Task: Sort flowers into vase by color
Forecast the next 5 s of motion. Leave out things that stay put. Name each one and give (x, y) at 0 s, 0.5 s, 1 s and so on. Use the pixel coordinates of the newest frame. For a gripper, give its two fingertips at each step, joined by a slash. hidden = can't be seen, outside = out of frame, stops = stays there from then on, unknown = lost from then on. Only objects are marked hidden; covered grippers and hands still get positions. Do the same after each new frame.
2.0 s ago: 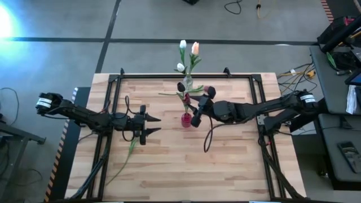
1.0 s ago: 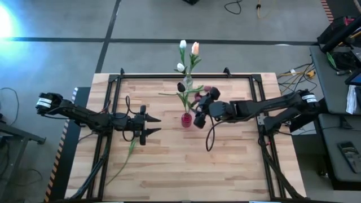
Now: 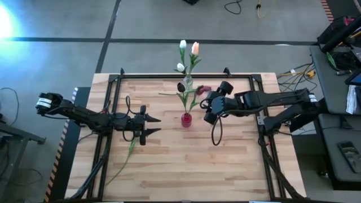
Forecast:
black tulip: (127, 153) (127, 153) (127, 153) (127, 153) (127, 153) (138, 145) (162, 125) (169, 112) (173, 105) (177, 100) (177, 101)
robot's left gripper: (161, 122)/(161, 129) (160, 128)/(160, 132) (143, 141)/(144, 141) (131, 145)/(135, 150) (131, 146)/(134, 150) (145, 140)/(145, 140) (169, 122)/(169, 122) (173, 105)/(173, 105) (178, 100)/(178, 100) stops
robot's right gripper: (204, 105)/(209, 95) (207, 110)/(207, 110) (209, 120)/(210, 120) stops

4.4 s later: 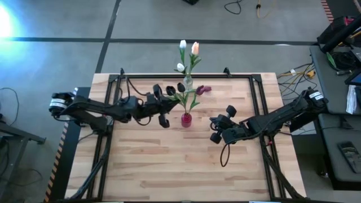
black tulip: (177, 100) (177, 101) (177, 101) (179, 101) (178, 109) (175, 109) (173, 109) (173, 108) (174, 109) stops
black tulip: (183, 100) (184, 100) (184, 99) (184, 99) (184, 99) (184, 99) (185, 99) (186, 99) (190, 99) stops
robot's left gripper: (180, 99)/(180, 99) (180, 98)/(180, 99) (181, 100)/(181, 100) (181, 100)/(182, 101) (181, 101)/(182, 107) (178, 102)/(180, 111) (173, 103)/(175, 111) (169, 105)/(171, 113) (166, 105)/(168, 113) (157, 103)/(160, 112) (153, 107)/(156, 114)

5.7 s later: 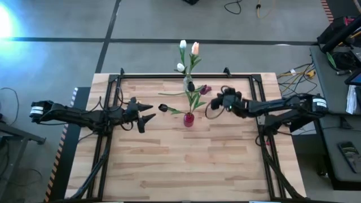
robot's right gripper: (217, 94)/(217, 94) (218, 87)/(221, 86) (210, 87)/(213, 86) (206, 86)/(206, 86) (206, 85)/(207, 85) (204, 88)/(207, 87) (203, 88)/(205, 88) (201, 90)/(205, 89) (200, 90)/(203, 89) (199, 91)/(201, 90) (199, 86)/(199, 86)

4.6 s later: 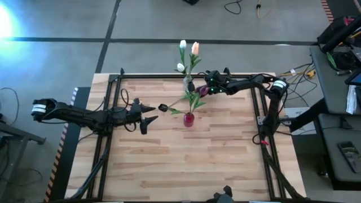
purple tulip: (196, 103) (204, 107) (212, 112) stops
mauve tulip: (187, 96) (190, 88) (195, 80) (197, 77) (200, 75) (206, 78) (212, 80) (214, 86) (212, 95) (207, 104) (201, 108)
robot's right gripper: (199, 90)/(200, 90) (199, 84)/(199, 84) (209, 72)/(209, 72) (211, 65)/(211, 65) (215, 65)/(215, 65) (233, 56)/(233, 56) (233, 67)/(233, 67) (237, 73)/(237, 73) (239, 84)/(239, 84) (219, 96)/(219, 96) (214, 98)/(214, 98)

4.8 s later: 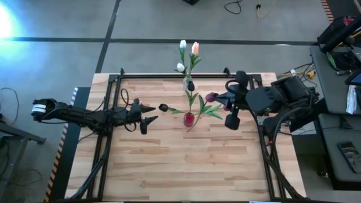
mauve tulip: (202, 110) (201, 104) (201, 102) (201, 100) (198, 101) (195, 103) (193, 104) (191, 107) (190, 111) (191, 111) (194, 115)
robot's right gripper: (214, 99)/(214, 99) (214, 96)/(214, 96) (211, 93)/(211, 93) (213, 90)/(213, 90) (212, 90)/(212, 90) (205, 95)/(205, 95) (198, 94)/(198, 94) (192, 99)/(192, 99) (186, 105)/(186, 103) (187, 105)/(190, 97) (196, 97)/(200, 89)

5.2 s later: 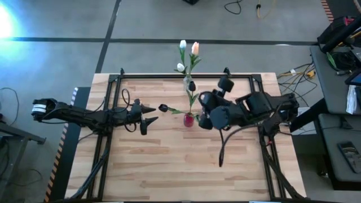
purple tulip: (212, 110) (212, 110) (212, 110) (212, 110) (212, 110) (212, 110) (211, 110) (207, 110) (202, 109) (199, 107) (195, 107)
robot's right gripper: (200, 98)/(202, 94) (200, 106)/(200, 106) (196, 119)/(196, 119) (201, 142)/(201, 142) (207, 140)/(207, 140) (215, 119)/(216, 118) (210, 116)/(215, 109) (205, 112)/(206, 111) (203, 108)/(203, 108) (199, 108)/(199, 108) (192, 108)/(192, 108)

